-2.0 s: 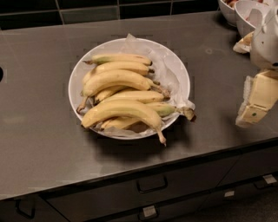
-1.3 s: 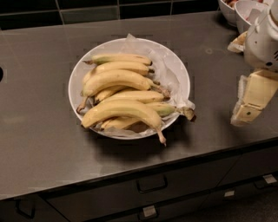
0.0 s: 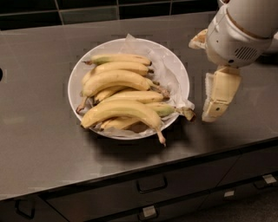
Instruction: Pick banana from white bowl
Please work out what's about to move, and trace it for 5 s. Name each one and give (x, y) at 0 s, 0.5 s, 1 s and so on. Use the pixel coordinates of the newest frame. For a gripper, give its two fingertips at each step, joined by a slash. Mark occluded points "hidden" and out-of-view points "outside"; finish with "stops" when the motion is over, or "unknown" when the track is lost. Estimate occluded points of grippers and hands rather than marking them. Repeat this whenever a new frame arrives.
robot gripper: (191, 45)/(205, 119) (169, 40)/(186, 113) (146, 35)/(167, 108) (143, 38)/(162, 110) (132, 45)/(149, 117) (128, 54)/(144, 115) (129, 62)/(145, 120) (125, 69)/(140, 127) (117, 72)/(133, 127) (118, 75)/(133, 126) (119, 78)/(134, 126)

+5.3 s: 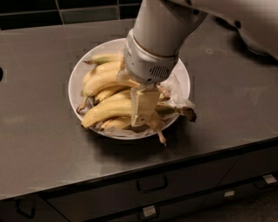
curved yellow banana: (123, 113) (123, 113) (123, 113) (123, 112) (121, 108) (122, 109) (124, 111) (125, 111) (127, 109) (138, 105) (150, 101)
robot gripper: (119, 80)/(134, 125) (120, 83)/(135, 125) (120, 88)/(135, 124) (121, 90)/(134, 123) (123, 96)/(132, 118) (123, 97)/(131, 118) (123, 99)/(132, 119) (124, 98)/(132, 118) (125, 96)/(132, 116) (134, 90)/(143, 113) (144, 85)/(153, 110)

